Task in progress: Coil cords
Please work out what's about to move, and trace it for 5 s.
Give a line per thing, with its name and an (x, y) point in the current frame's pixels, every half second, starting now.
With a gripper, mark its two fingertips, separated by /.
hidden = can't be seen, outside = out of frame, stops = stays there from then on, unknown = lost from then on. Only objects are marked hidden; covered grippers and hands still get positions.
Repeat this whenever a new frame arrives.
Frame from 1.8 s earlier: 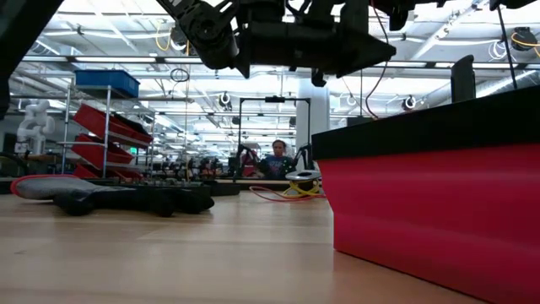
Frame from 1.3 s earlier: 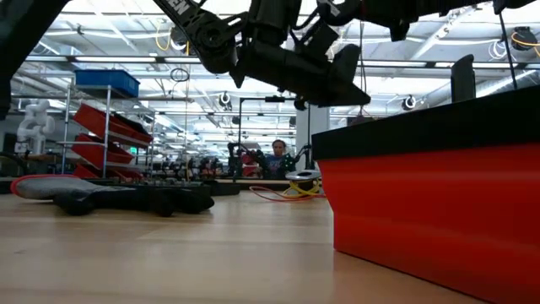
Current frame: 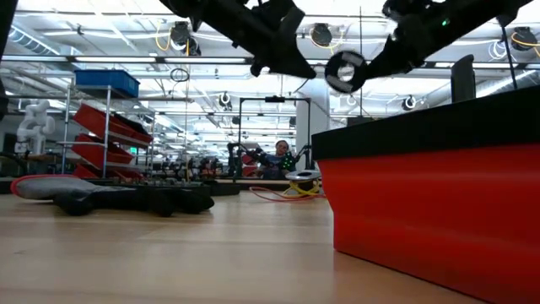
black wire spool: (346, 72) (328, 81) (319, 76) (323, 49) (327, 19) (331, 6) (330, 6) (329, 5) (328, 9) stops
red wire: (307, 160) (312, 164) (316, 164) (316, 160) (317, 155) stops
robot's left gripper: (315, 74)/(315, 74) (320, 70)/(320, 70) (336, 72)/(337, 71) (342, 81)/(346, 79) (342, 68)/(352, 64) (363, 77)/(373, 73) (369, 82)/(378, 77) (369, 103)/(378, 100) (375, 115)/(382, 113) (360, 105)/(371, 104) (362, 100)/(373, 97)
robot's right gripper: (358, 79)/(358, 79) (340, 93)/(340, 93) (328, 79)/(328, 79) (330, 63)/(330, 63) (339, 24)/(339, 24) (339, 14)/(339, 14) (339, 14)/(339, 14) (339, 15)/(339, 15) (339, 21)/(339, 21) stops

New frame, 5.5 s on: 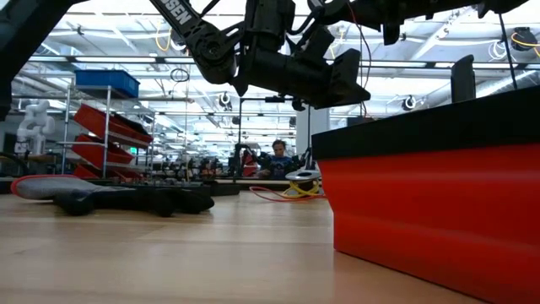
black wire spool: (328, 5) (327, 6) (336, 23) (342, 50) (338, 78) (332, 95) (314, 72) (322, 62) (329, 52) (335, 44) (340, 39)
red wire: (319, 152) (317, 152) (307, 157) (291, 159) (286, 154) (287, 151) (287, 160) (288, 160) stops
robot's left gripper: (364, 97)/(372, 95) (367, 102)/(367, 101) (322, 106)/(322, 106) (284, 81)/(284, 81) (296, 67)/(296, 67) (312, 42)/(312, 42) (344, 70)/(344, 70) (329, 101)/(329, 101) (318, 109)/(320, 109) (323, 111)/(327, 111) (334, 144)/(337, 144)
robot's right gripper: (338, 15)/(338, 15) (338, 16)/(338, 16) (347, 30)/(347, 30) (357, 55)/(357, 55) (352, 94)/(352, 94) (346, 100)/(346, 100) (325, 84)/(325, 84) (324, 75)/(324, 75) (340, 68)/(340, 68) (346, 51)/(346, 51) (351, 42)/(351, 42)

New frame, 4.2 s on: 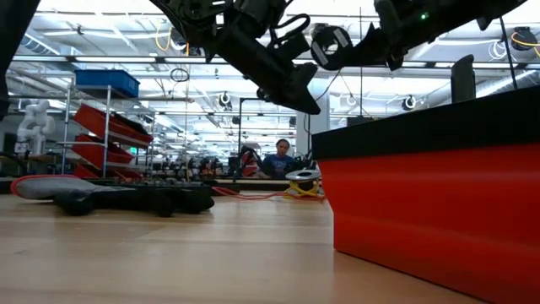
black wire spool: (332, 48) (336, 43) (341, 37) (346, 39) (350, 56) (350, 86) (333, 99) (319, 91) (315, 79) (317, 68) (315, 56)
red wire: (290, 160) (291, 160) (292, 160) (291, 160) (287, 156) (275, 144) (281, 145) (291, 160) (295, 171) stops
robot's left gripper: (317, 111)/(320, 111) (328, 119)/(332, 119) (333, 148)/(337, 148) (325, 163)/(325, 163) (288, 113)/(288, 113) (275, 69)/(275, 69) (290, 45)/(290, 45) (331, 64)/(331, 64) (320, 121)/(320, 121) (314, 116)/(314, 116) (322, 104)/(322, 104)
robot's right gripper: (342, 62)/(342, 62) (347, 44)/(347, 44) (351, 43)/(351, 43) (353, 50)/(353, 50) (363, 71)/(363, 71) (362, 100)/(362, 100) (345, 111)/(345, 111) (324, 105)/(324, 105) (319, 94)/(319, 94) (329, 73)/(329, 73) (324, 64)/(324, 64)

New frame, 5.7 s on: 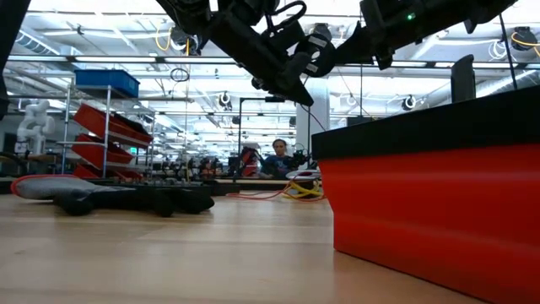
black wire spool: (315, 56) (315, 59) (318, 55) (322, 47) (329, 34) (336, 21) (342, 15) (345, 20) (354, 84) (343, 108) (325, 90)
red wire: (294, 165) (292, 165) (291, 164) (292, 161) (292, 157) (292, 153) (292, 152) (292, 154) (289, 154) (290, 152) (291, 163)
robot's left gripper: (311, 104)/(311, 104) (306, 108)/(306, 108) (306, 103)/(308, 104) (308, 98)/(315, 100) (308, 87)/(318, 88) (318, 100)/(327, 99) (325, 114)/(332, 114) (320, 123)/(321, 123) (311, 94)/(311, 94) (320, 82)/(320, 82) (333, 88)/(333, 88)
robot's right gripper: (329, 58)/(329, 58) (329, 60)/(329, 60) (333, 55)/(333, 55) (337, 51)/(337, 51) (342, 41)/(342, 41) (349, 26)/(349, 26) (355, 19)/(355, 19) (358, 27)/(358, 27) (367, 84)/(367, 84) (357, 104)/(357, 104) (334, 91)/(334, 91)

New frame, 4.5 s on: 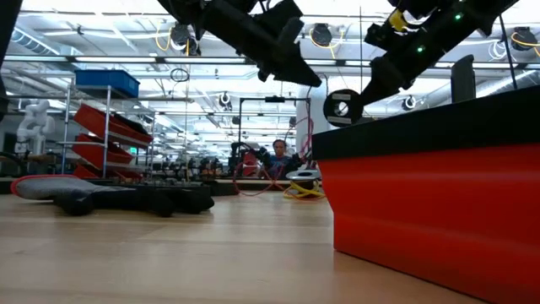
black wire spool: (343, 108) (325, 90) (319, 66) (330, 38) (341, 17) (352, 18) (359, 25) (363, 42) (359, 42) (352, 42) (351, 41)
red wire: (290, 152) (291, 163) (292, 165) (293, 156) (296, 149) (297, 151) (300, 155) (304, 159) stops
robot's left gripper: (320, 82)/(320, 82) (333, 88)/(333, 88) (326, 103)/(326, 103) (325, 98)/(330, 98) (325, 98)/(333, 97) (329, 102)/(333, 102) (321, 121)/(324, 122) (334, 86)/(336, 84) (340, 62)/(343, 60) (344, 59)/(346, 57) (341, 66)/(343, 64)
robot's right gripper: (357, 104)/(357, 104) (334, 91)/(334, 91) (332, 66)/(332, 66) (343, 43)/(343, 43) (356, 20)/(356, 20) (366, 23)/(366, 23) (371, 28)/(371, 28) (377, 46)/(377, 46) (370, 47)/(370, 47) (360, 52)/(360, 52) (363, 47)/(363, 47)

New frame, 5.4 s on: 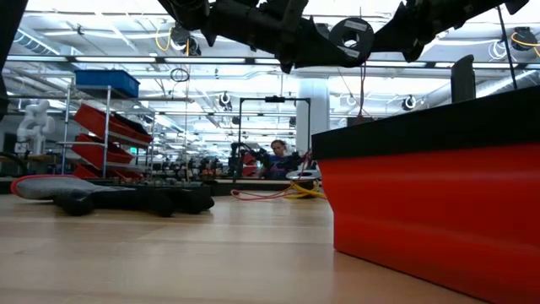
red wire: (307, 160) (307, 160) (307, 160) (307, 160) (307, 160) (303, 171) (298, 184) (294, 194) stops
robot's left gripper: (344, 58)/(346, 56) (348, 50)/(349, 46) (349, 47)/(349, 47) (347, 52)/(347, 52) (351, 44)/(351, 44) (350, 47)/(350, 47) (349, 51)/(349, 50) (334, 79)/(337, 73) (334, 118)/(339, 113) (334, 168)/(343, 160) (342, 169)/(351, 156)
robot's right gripper: (363, 48)/(363, 48) (363, 47)/(363, 47) (363, 46)/(363, 46) (364, 28)/(364, 30) (350, 26)/(349, 28) (343, 38)/(343, 38) (344, 42)/(344, 42) (355, 25)/(355, 25) (373, 79)/(373, 79) (384, 125)/(384, 127) (387, 135)/(387, 140)

